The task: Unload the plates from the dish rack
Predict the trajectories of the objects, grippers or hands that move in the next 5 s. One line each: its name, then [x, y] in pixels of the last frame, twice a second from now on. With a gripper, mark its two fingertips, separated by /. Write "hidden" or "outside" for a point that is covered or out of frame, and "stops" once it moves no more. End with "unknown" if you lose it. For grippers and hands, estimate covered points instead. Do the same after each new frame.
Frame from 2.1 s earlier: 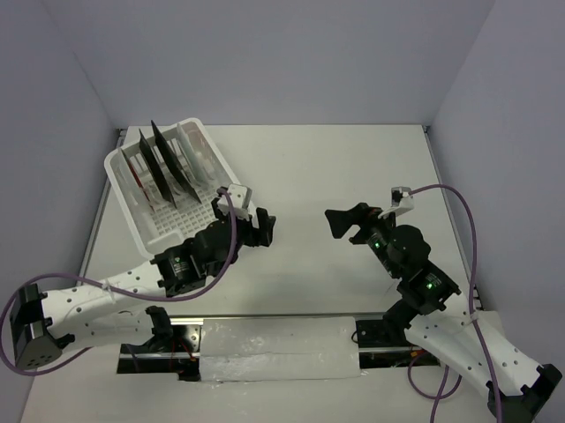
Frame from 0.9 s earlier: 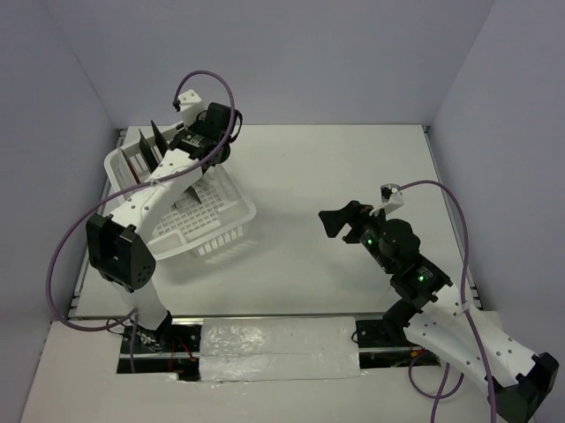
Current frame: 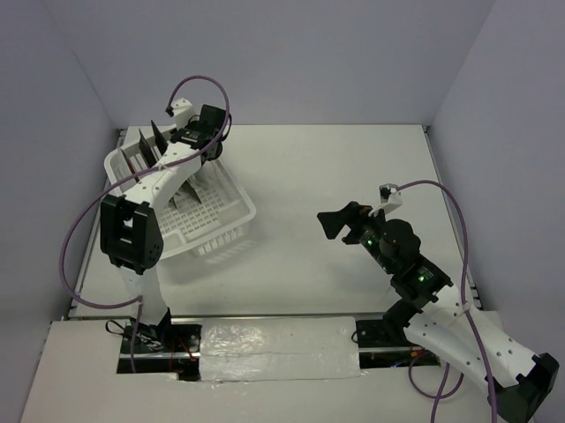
round red and teal floral plate: [192, 156] [192, 156] [191, 150] [217, 146] [258, 170] [278, 191] [282, 196] [306, 188] [344, 176] [360, 180] [371, 185]
robot's left gripper: [185, 154]/[193, 150] [182, 155]/[186, 153] [181, 154]/[185, 152] [179, 126]/[182, 125] [238, 171]/[240, 170] [247, 180]/[249, 180] [247, 180]/[249, 180] [236, 176]/[259, 176] [252, 209]/[281, 216] [243, 216]/[273, 225] [236, 212]/[266, 221]
robot's right gripper: [320, 213]/[342, 214] [319, 214]/[341, 215] [318, 214]/[340, 214] [310, 217]/[334, 214] [304, 208]/[323, 201] [304, 198]/[319, 192] [303, 189]/[303, 189] [323, 192]/[325, 193] [370, 177]/[371, 179] [378, 182]/[379, 184] [388, 190]/[389, 192]

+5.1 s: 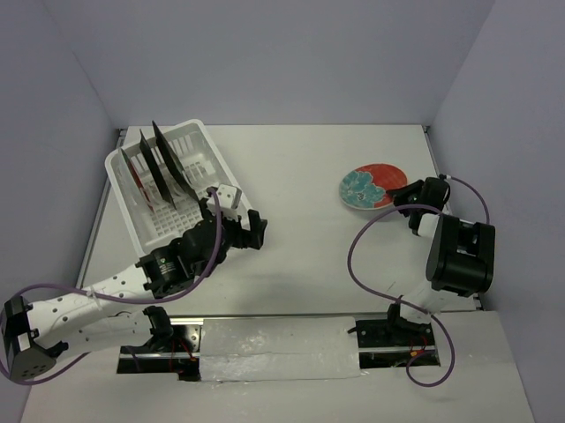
round red and teal floral plate: [136, 179] [136, 179] [136, 179] [136, 179] [136, 179] [136, 179] [136, 179] [136, 179] [136, 179] [134, 178] [132, 166]
robot's left gripper: [235, 212]/[266, 220] [232, 211]/[263, 219] [221, 210]/[254, 215] [209, 212]/[240, 212] [174, 180]/[200, 171] [118, 166]/[134, 155] [113, 174]/[126, 167] [122, 180]/[135, 174] [124, 179]/[130, 176] [124, 179]/[128, 177] [117, 159]/[120, 158]
robot's right gripper: [390, 191]/[391, 194] [389, 187]/[392, 194] [388, 192]/[395, 210] [394, 185]/[403, 204] [290, 214]/[304, 214] [285, 230]/[299, 226] [292, 225]/[306, 219] [295, 222]/[310, 216] [297, 221]/[311, 215] stops

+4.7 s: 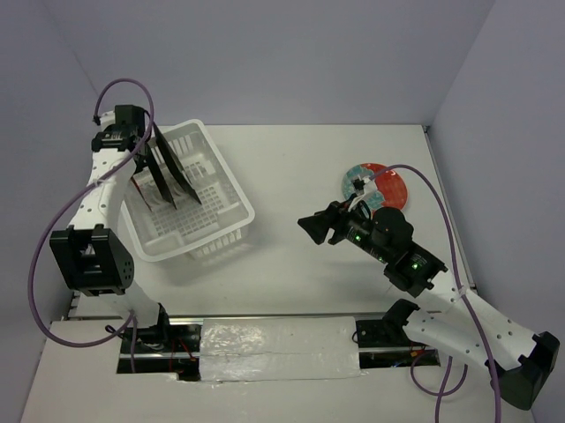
round red and teal floral plate: [132, 177] [131, 157] [129, 133] [223, 160] [249, 164] [251, 166] [256, 176] [261, 184] [264, 182] [277, 184] [319, 172]
robot's left gripper: [120, 175]/[124, 174] [112, 149]/[115, 148] [105, 137]/[108, 135] [193, 157]/[196, 156] [216, 164]/[218, 163] [216, 167]/[218, 167] [221, 175]/[222, 174] [228, 184]/[230, 184] [232, 183]/[233, 183] [236, 180]/[246, 179] [244, 168]/[263, 164]
robot's right gripper: [299, 219]/[314, 213] [299, 220]/[314, 213] [299, 220]/[315, 213] [300, 223]/[316, 212] [291, 210]/[311, 200] [285, 205]/[303, 196] [291, 205]/[305, 192] [284, 196]/[294, 190] [293, 185]/[293, 185] [299, 184]/[300, 184] [349, 174]/[350, 175]

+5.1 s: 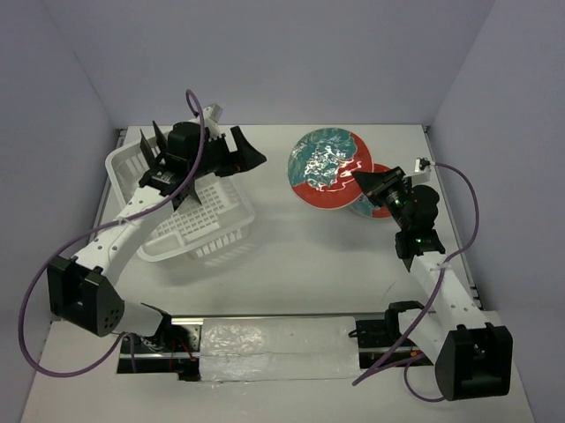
round red and teal floral plate: [330, 168] [360, 166] [379, 174] [380, 184] [377, 183] [376, 182] [375, 184] stops
robot's left gripper: [243, 163]/[265, 158] [256, 175]/[285, 178] [257, 219]/[285, 231] [258, 224]/[286, 237] [257, 223]/[284, 236] stops
robot's right gripper: [355, 172]/[356, 173] [381, 173]/[381, 174] [400, 181]/[400, 183] [400, 191]/[401, 193] [397, 190]/[398, 191] [395, 188]/[396, 191] [392, 186]/[395, 193] [391, 187]/[397, 202] [395, 186]/[404, 204] [397, 191]/[406, 209] [397, 199]/[408, 218]

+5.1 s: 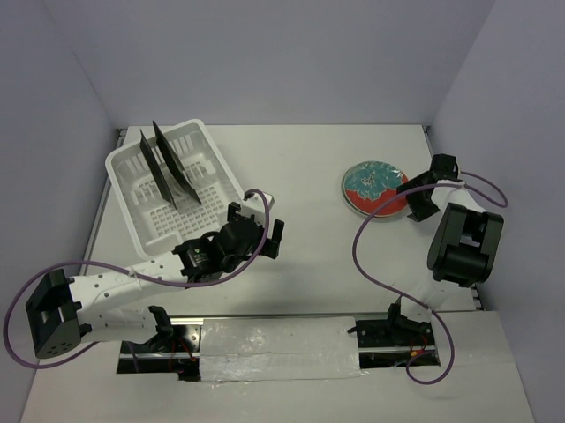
robot's left gripper: [252, 223]/[281, 235] [251, 222]/[280, 234] [249, 221]/[278, 232] [247, 220]/[276, 230] [238, 194]/[260, 194] [178, 156]/[194, 150] [169, 149]/[180, 144] [159, 146]/[170, 141] [163, 152]/[173, 148] [162, 157]/[168, 155] [165, 156]/[165, 156]
robot's right gripper: [398, 197]/[409, 216] [397, 188]/[409, 206] [391, 187]/[404, 205] [395, 185]/[409, 205] [369, 183]/[383, 200] [318, 219]/[333, 221] stops

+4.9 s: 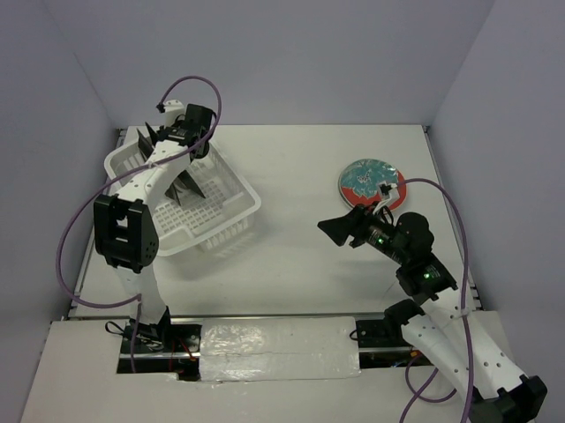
square dark plate with teal centre: [174, 160] [172, 160] [168, 154] [179, 129] [227, 108] [279, 140] [290, 157] [298, 174] [297, 169] [288, 169] [289, 171]
robot's left gripper: [165, 156]/[165, 156] [163, 155]/[163, 155] [157, 147]/[157, 147] [157, 123]/[157, 123] [191, 108]/[191, 108] [261, 138]/[261, 138] [275, 148]/[275, 148] [282, 169]/[282, 169] [281, 164]/[281, 164] [255, 168]/[263, 166] [255, 177]/[265, 174]
robot's right gripper: [319, 222]/[332, 220] [321, 222]/[334, 219] [321, 222]/[335, 218] [320, 221]/[334, 218] [323, 219]/[337, 217] [335, 217]/[351, 213] [336, 218]/[352, 215] [338, 218]/[354, 214] stops

